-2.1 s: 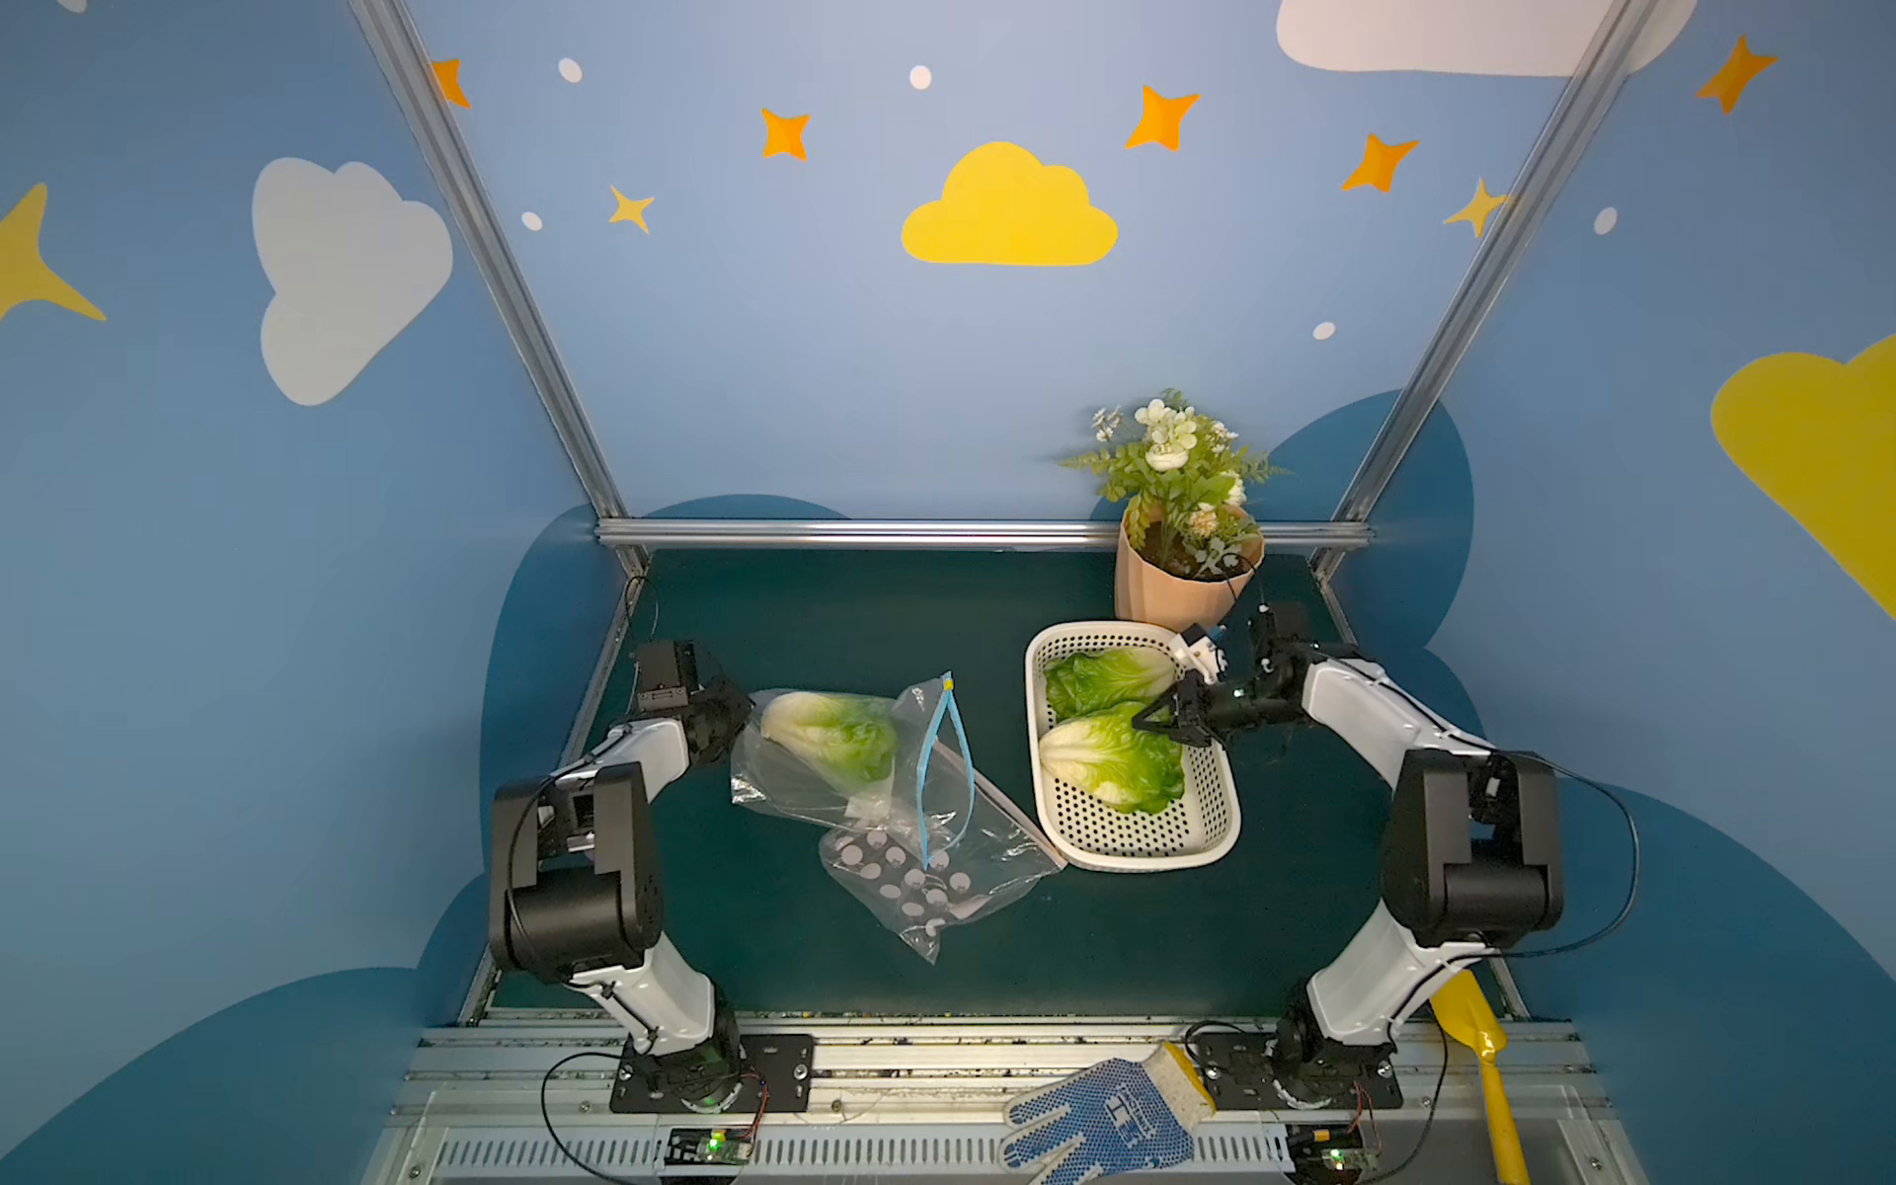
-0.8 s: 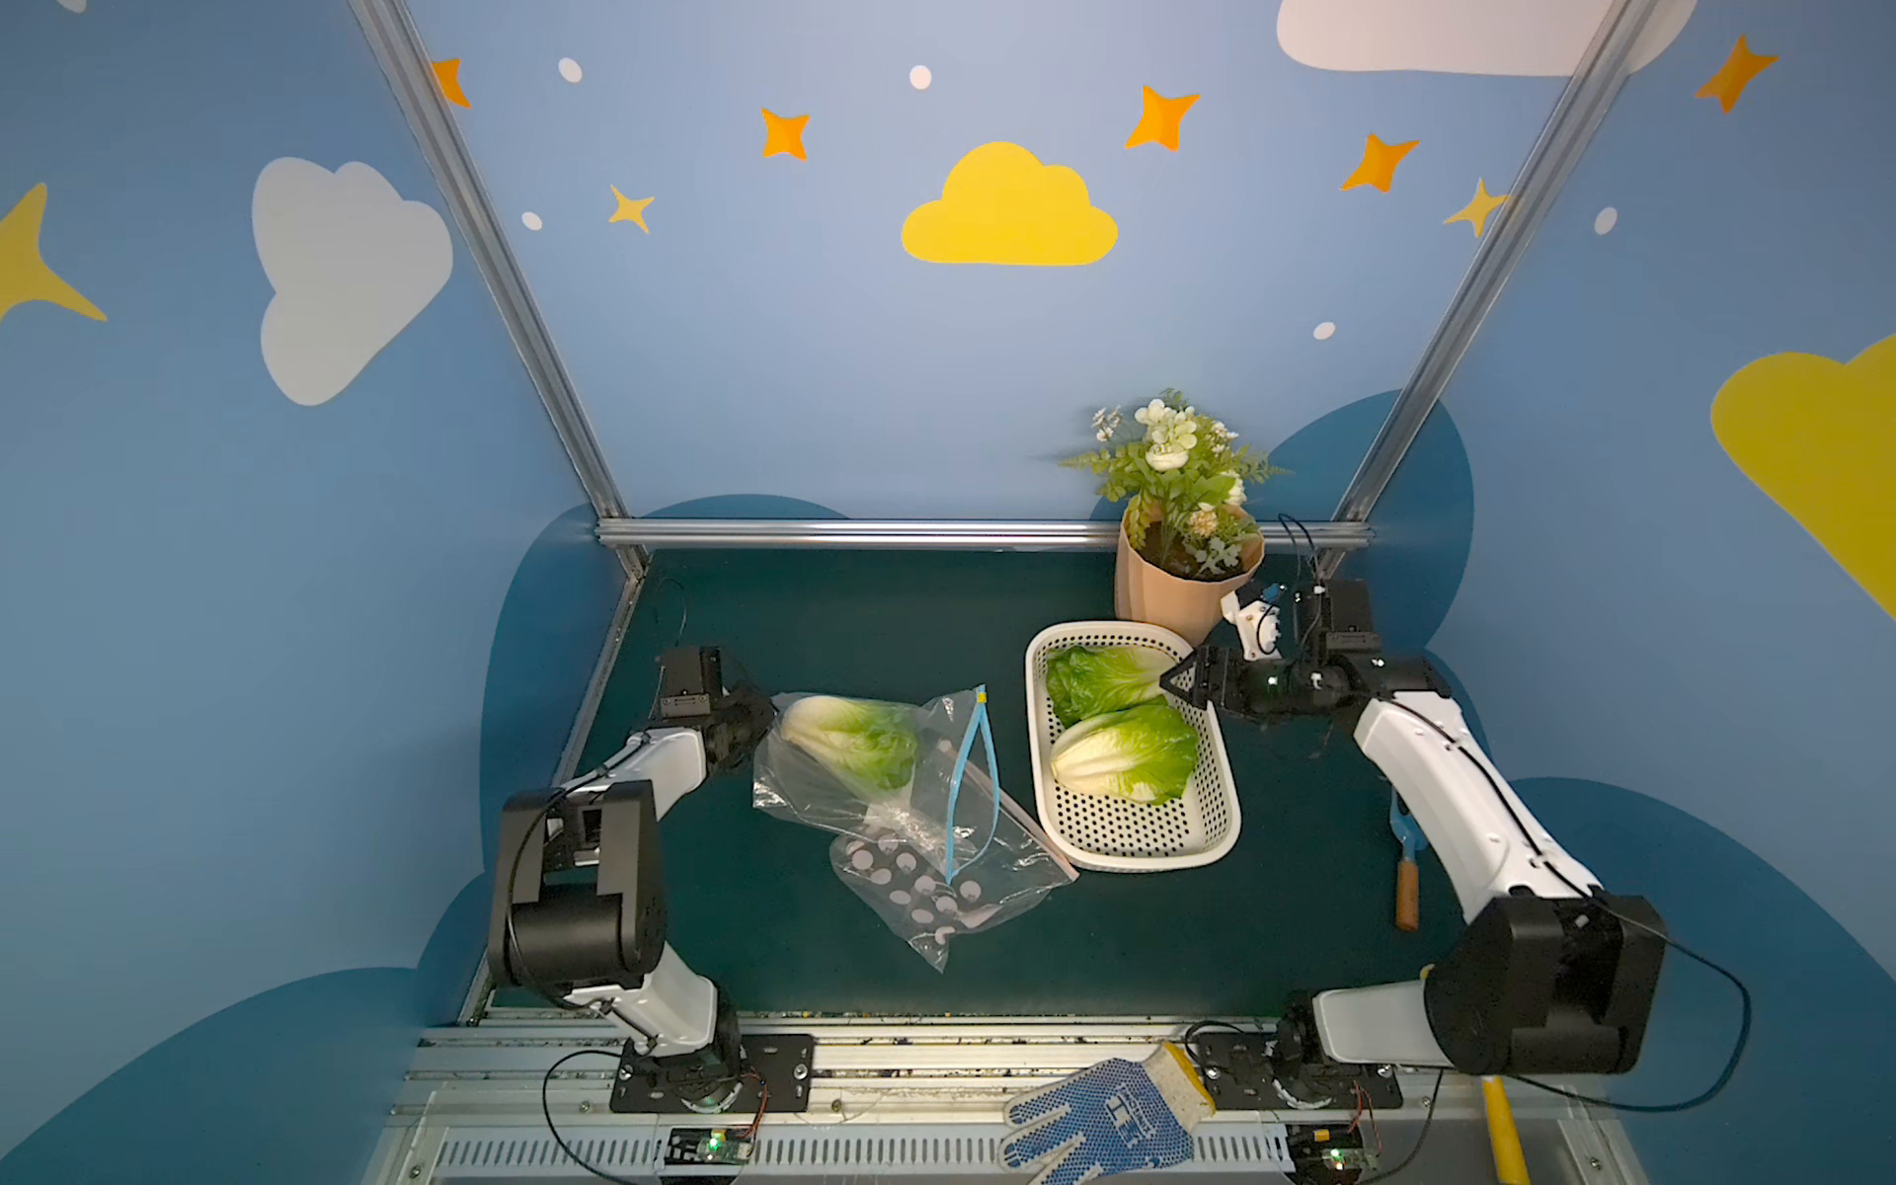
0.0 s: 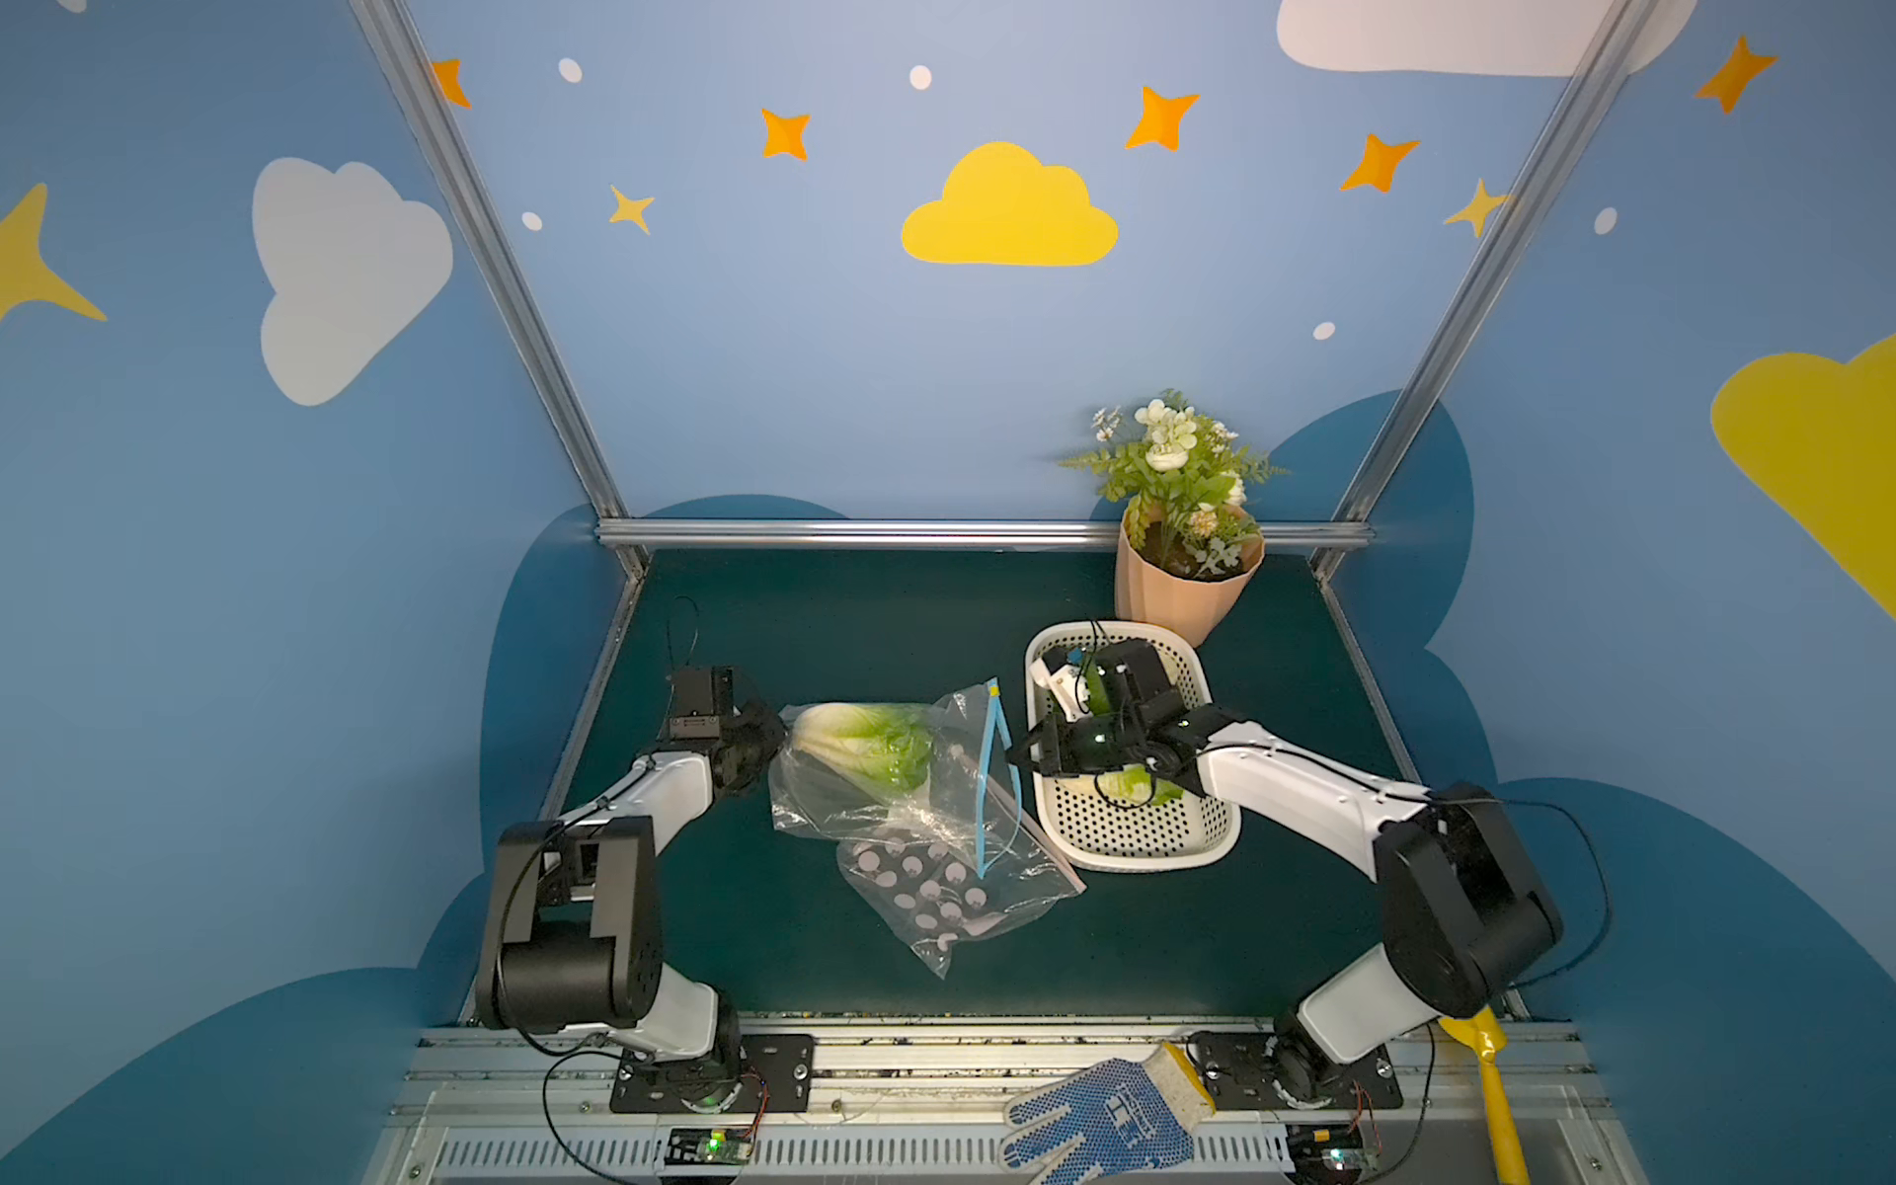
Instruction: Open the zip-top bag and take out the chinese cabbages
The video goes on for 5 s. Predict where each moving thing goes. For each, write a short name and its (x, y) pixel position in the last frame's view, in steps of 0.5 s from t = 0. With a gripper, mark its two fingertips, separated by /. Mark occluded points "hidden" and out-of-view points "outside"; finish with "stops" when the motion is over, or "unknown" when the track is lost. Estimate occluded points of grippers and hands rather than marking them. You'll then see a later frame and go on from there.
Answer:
right gripper: (1004, 750)/(1019, 764) (979, 745)/(989, 766) (958, 734)/(967, 760) (944, 728)/(955, 758) (934, 723)/(948, 757) (923, 718)/(941, 756) (917, 718)/(933, 753) (915, 723)/(925, 745) (919, 729)/(924, 738) (929, 728)/(931, 737) (935, 726)/(938, 735)

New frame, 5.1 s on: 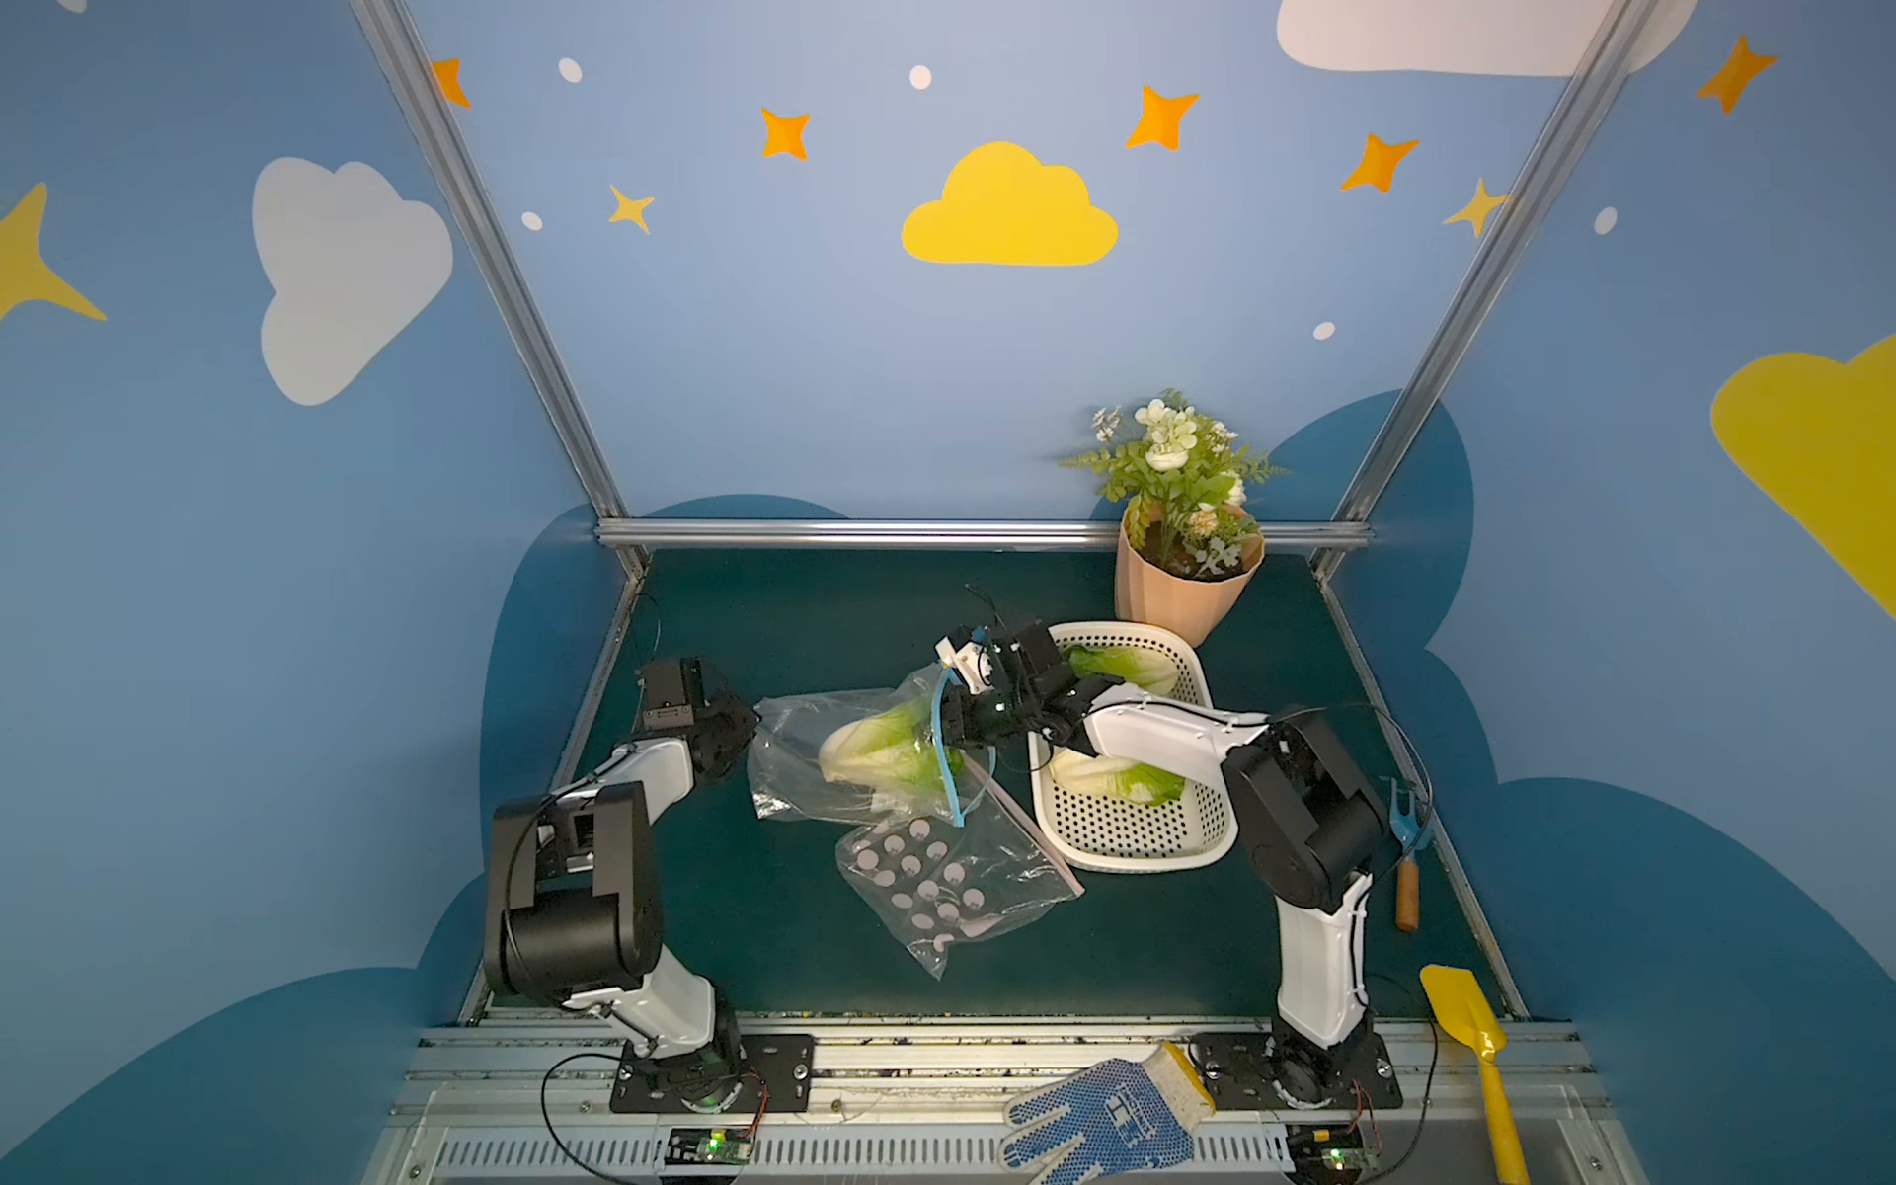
left gripper: (758, 714)/(758, 723) (756, 723)/(763, 739) (754, 731)/(768, 755) (761, 747)/(779, 775) (776, 761)/(789, 795) (787, 769)/(791, 806) (794, 781)/(793, 804) (793, 784)/(790, 796) (785, 776)/(782, 788) (775, 771)/(772, 783) (763, 768)/(760, 780)

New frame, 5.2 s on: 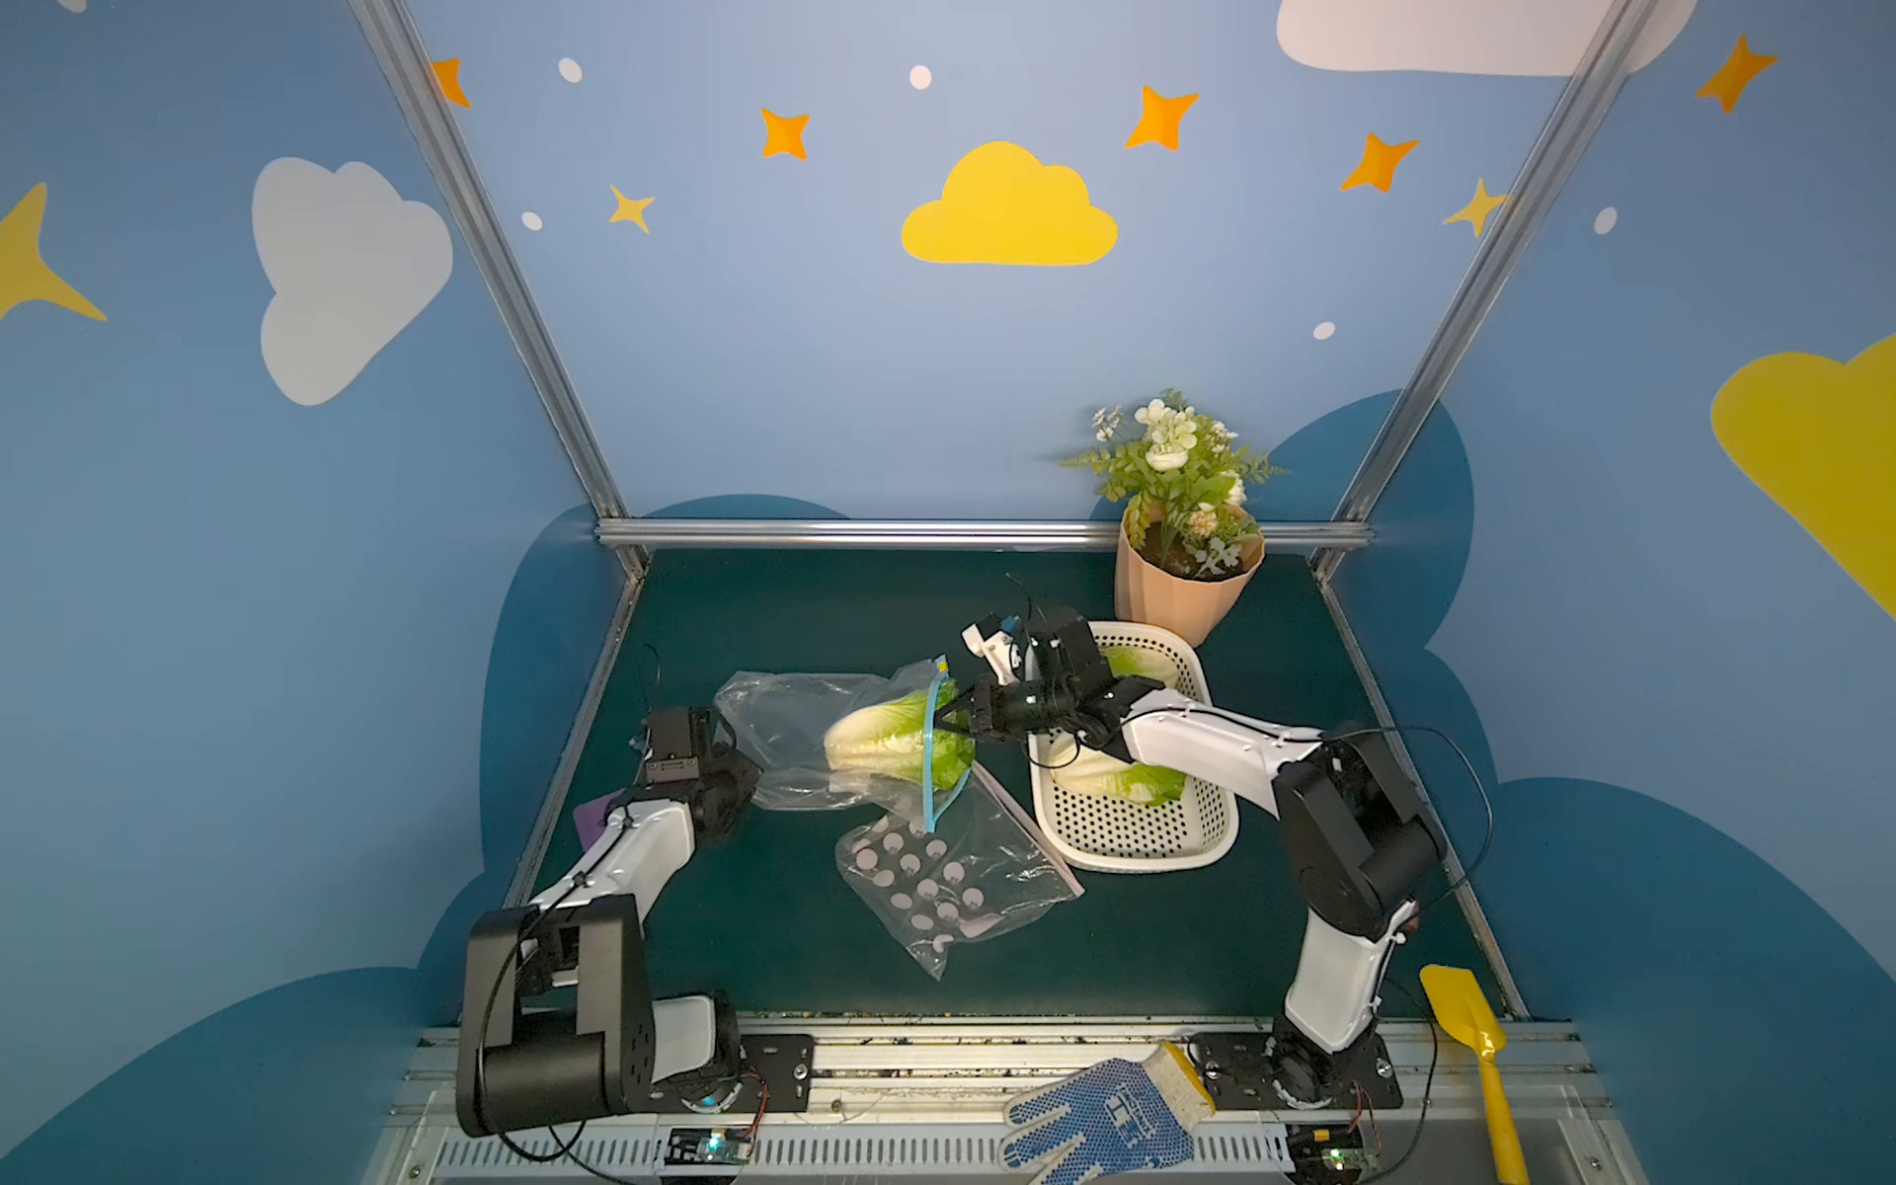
chinese cabbage: (904, 735) (914, 725) (929, 718) (958, 717) (1007, 720) (1079, 735) (1133, 765) (1139, 792) (1141, 809) stops
left gripper: (758, 767)/(755, 779) (754, 765)/(751, 777) (754, 763)/(751, 775) (755, 760)/(753, 772) (756, 758)/(753, 770) (758, 756)/(755, 768) (759, 753)/(754, 768) (763, 735)/(745, 772) stops
right gripper: (936, 711)/(939, 720) (940, 703)/(943, 712) (950, 698)/(953, 706) (974, 698)/(977, 707) (1019, 706)/(1022, 714) (1093, 722)/(1096, 731) (1150, 758)/(1153, 767) (1155, 781)/(1157, 790) (1148, 792)/(1151, 801) (1142, 794)/(1147, 805) (1152, 782)/(1161, 806)

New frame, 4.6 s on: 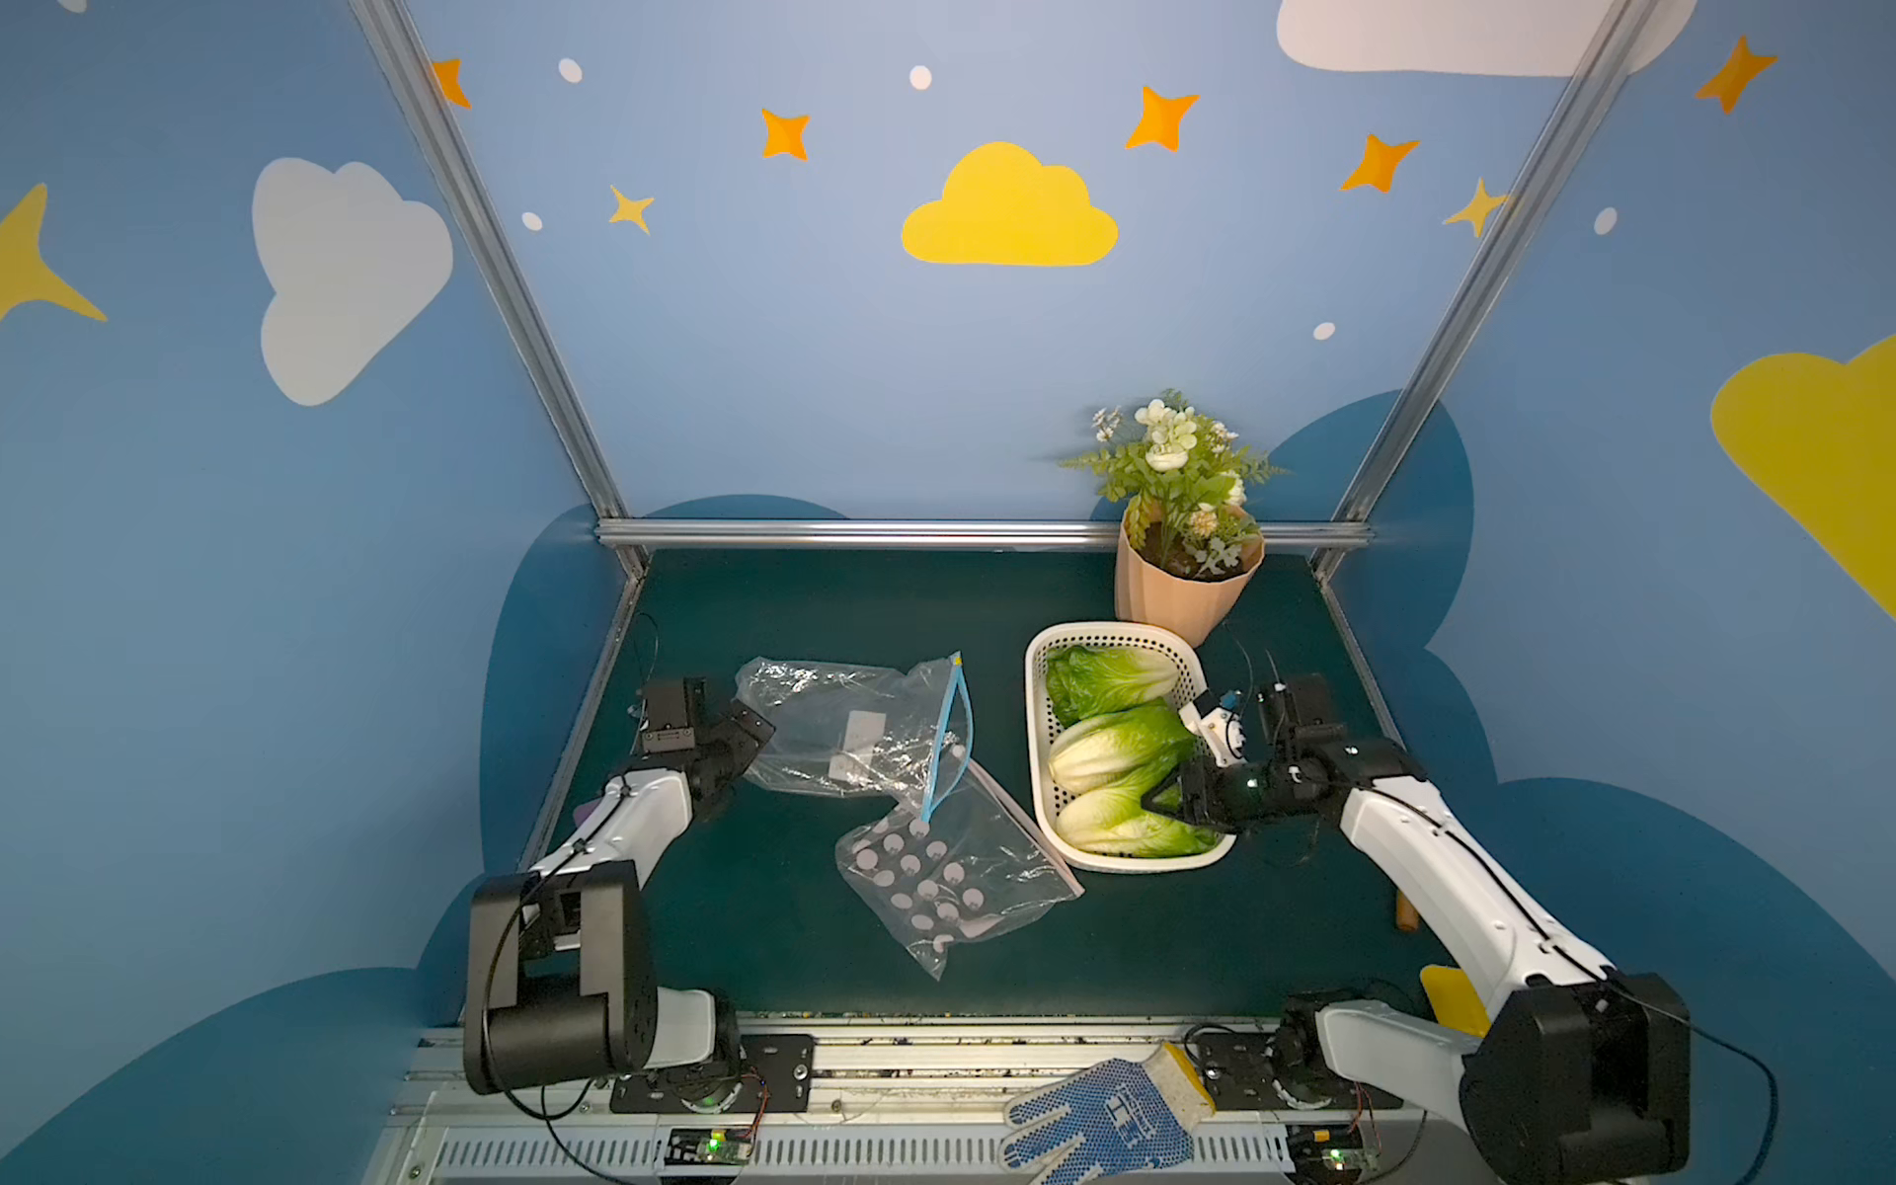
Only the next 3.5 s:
left gripper: (770, 723)/(741, 770) (770, 723)/(738, 767) (758, 714)/(726, 752) (746, 720)/(699, 732) (754, 717)/(662, 751) (765, 726)/(662, 770) (774, 722)/(673, 761) (773, 705)/(669, 741)
right gripper: (1141, 794)/(1147, 806) (1155, 779)/(1164, 806) (1179, 752)/(1209, 797) (1232, 664)/(1241, 708) (1235, 701)/(1246, 745) (1219, 722)/(1228, 771) (1196, 719)/(1207, 771) (1194, 714)/(1206, 767)

